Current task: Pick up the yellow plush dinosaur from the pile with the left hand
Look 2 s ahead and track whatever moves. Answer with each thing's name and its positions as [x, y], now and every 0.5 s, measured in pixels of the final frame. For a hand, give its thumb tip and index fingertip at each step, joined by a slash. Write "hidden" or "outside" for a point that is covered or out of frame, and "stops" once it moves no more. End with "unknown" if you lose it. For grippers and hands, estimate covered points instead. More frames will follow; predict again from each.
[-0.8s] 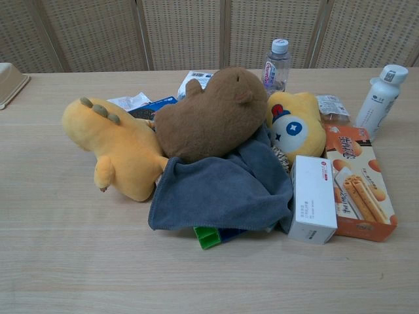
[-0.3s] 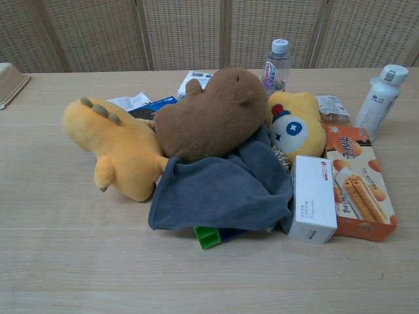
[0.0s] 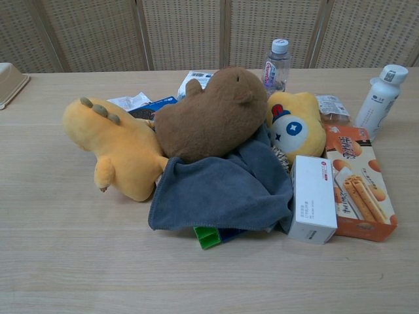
yellow plush dinosaur: [117, 148] [117, 148] [125, 107] hidden hidden
brown plush capybara: [211, 116] [211, 116] [229, 103] [207, 110] [159, 135]
blue-grey towel: [226, 187] [226, 187] [229, 179] [239, 177] [246, 179]
left robot hand: outside [62, 158]/[97, 89] [105, 112]/[106, 50] outside outside

